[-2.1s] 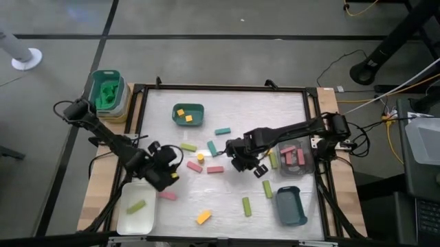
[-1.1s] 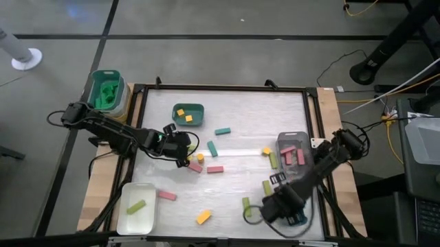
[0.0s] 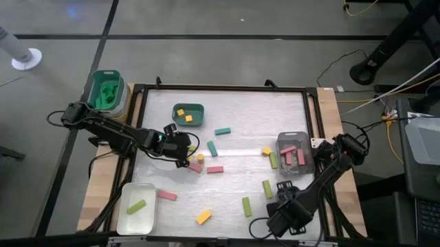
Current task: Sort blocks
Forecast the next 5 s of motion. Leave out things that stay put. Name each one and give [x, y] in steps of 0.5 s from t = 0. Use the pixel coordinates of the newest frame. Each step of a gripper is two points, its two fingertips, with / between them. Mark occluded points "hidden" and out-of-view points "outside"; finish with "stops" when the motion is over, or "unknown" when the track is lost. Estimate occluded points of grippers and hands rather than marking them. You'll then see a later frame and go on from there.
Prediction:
robot's right gripper: [289, 210]/[288, 204] [289, 209]/[288, 203] [284, 202]/[285, 196] [291, 207]/[292, 201] [296, 203]/[296, 196] [299, 207]/[300, 196] [304, 202]/[304, 191] [287, 200]/[288, 188] [285, 199]/[285, 188] [283, 198]/[283, 186] [263, 189]/[264, 178]

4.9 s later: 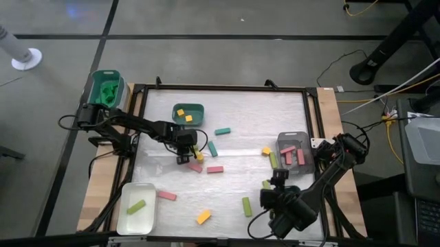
green block: [190, 148] [185, 146] [166, 177] hidden hidden hidden hidden [137, 207] stops
yellow cylinder block: [200, 158] [200, 158] [200, 158] [200, 158] [200, 158] [200, 158] [200, 158] [195, 154] [192, 126] [192, 112] [191, 118]
robot's left gripper: [187, 146]/[188, 149] [180, 148]/[181, 151] [160, 179]/[161, 182] [134, 199]/[137, 202] [130, 199]/[135, 204] [134, 199]/[139, 205] [136, 198]/[142, 203] [141, 195]/[146, 201] [145, 193]/[150, 199] [149, 193]/[154, 199] [162, 199]/[163, 206]
robot's right gripper: [267, 192]/[268, 180] [255, 173]/[255, 162] [250, 150]/[251, 139] [225, 151]/[227, 141] [213, 158]/[214, 148] [201, 161]/[202, 151] [199, 162]/[200, 153] [195, 157]/[196, 151] [183, 124]/[185, 118] [190, 107]/[193, 100] [190, 111]/[193, 103]

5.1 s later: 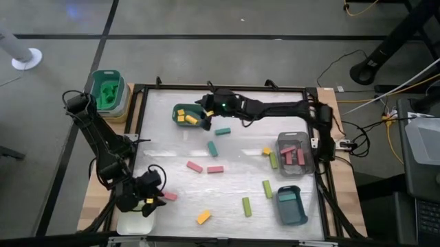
pink block: [168, 196] [170, 199] hidden hidden hidden hidden [206, 180] [215, 173] [221, 169] stops
robot's left gripper: [165, 195]/[166, 203] [179, 196]/[179, 206] [178, 192]/[176, 201] [174, 191]/[172, 200] [173, 192]/[171, 201] [174, 194]/[173, 198] [200, 184]/[200, 188] [221, 173]/[220, 177] [227, 169]/[225, 173] stops
robot's right gripper: [192, 111]/[195, 103] [218, 123]/[219, 113] [228, 140]/[227, 130] [229, 152]/[228, 142] [229, 152]/[227, 142] [237, 150]/[235, 140] [259, 145]/[258, 134] [247, 169]/[246, 159] [233, 174]/[231, 165] [230, 178]/[227, 168] [224, 175]/[221, 167]

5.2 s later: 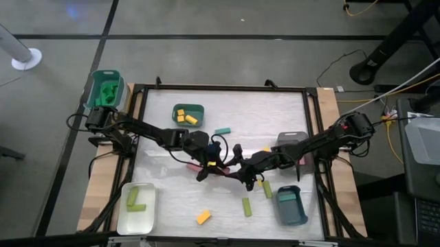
pink block: [221, 170] [221, 171] [225, 168] [250, 152] hidden hidden hidden hidden hidden hidden hidden
pink block: [195, 167] [195, 167] [195, 167] [195, 167] hidden hidden [195, 167] [195, 168] [199, 170] [206, 173] [219, 175]
robot's left gripper: [226, 171]/[225, 175] [226, 172]/[225, 175] [227, 167]/[226, 174] [223, 167]/[222, 175] [217, 172]/[215, 180] [210, 176]/[208, 184] [205, 169]/[204, 177] [196, 162]/[194, 171] [193, 165]/[192, 169] [207, 180]/[206, 183] [219, 175]/[218, 178]
robot's right gripper: [225, 175]/[222, 166] [225, 172]/[223, 168] [225, 170]/[224, 167] [250, 154]/[249, 151] [285, 138]/[286, 135] [296, 147]/[297, 143] [298, 148]/[299, 144] [297, 147]/[298, 143] [279, 148]/[280, 144] [248, 155]/[248, 150] [240, 165]/[239, 157]

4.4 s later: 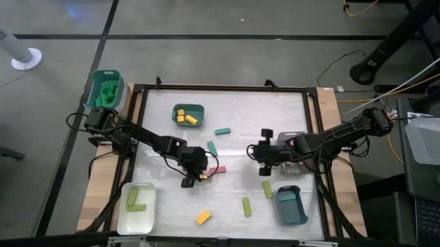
pink block: [203, 173] [217, 175] [222, 172] [223, 171] [225, 172] hidden hidden hidden hidden hidden hidden
robot's left gripper: [203, 176]/[202, 179] [216, 178]/[215, 181] [223, 171]/[221, 175] [224, 171]/[222, 175] [224, 171]/[222, 175] [228, 162]/[225, 170] [228, 156]/[227, 164] [223, 157]/[221, 166] [223, 157]/[221, 165] [216, 152]/[214, 160] [216, 143]/[214, 151]
robot's right gripper: [251, 153]/[251, 149] [243, 160]/[242, 153] [231, 173]/[228, 164] [228, 177]/[225, 169] [227, 174]/[226, 172] [242, 166]/[241, 163] [280, 154]/[279, 151] [286, 153]/[286, 150] [299, 150]/[300, 146] [299, 152]/[302, 144] [296, 155]/[298, 148]

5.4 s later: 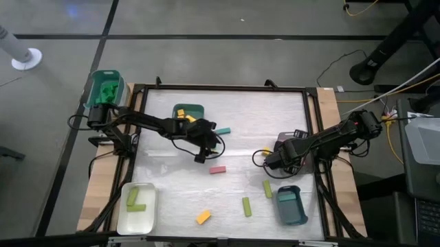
teal block: hidden [212, 149] [212, 149] [213, 149] [214, 149] [220, 155] [231, 167] [236, 173] [238, 176] stops
robot's left gripper: [221, 144]/[218, 152] [221, 144]/[218, 151] [216, 146]/[213, 152] [213, 147]/[211, 153] [211, 150]/[209, 154] [218, 158]/[218, 161] [235, 171]/[233, 174] [240, 177]/[237, 180] stops
robot's right gripper: [296, 155]/[298, 148] [296, 155]/[298, 148] [295, 156]/[297, 148] [294, 156]/[297, 148] [293, 157]/[295, 149] [268, 167]/[269, 158] [249, 177]/[249, 167] [243, 181]/[242, 172] [242, 184]/[241, 174] [238, 182]/[236, 174] [238, 181]/[237, 177]

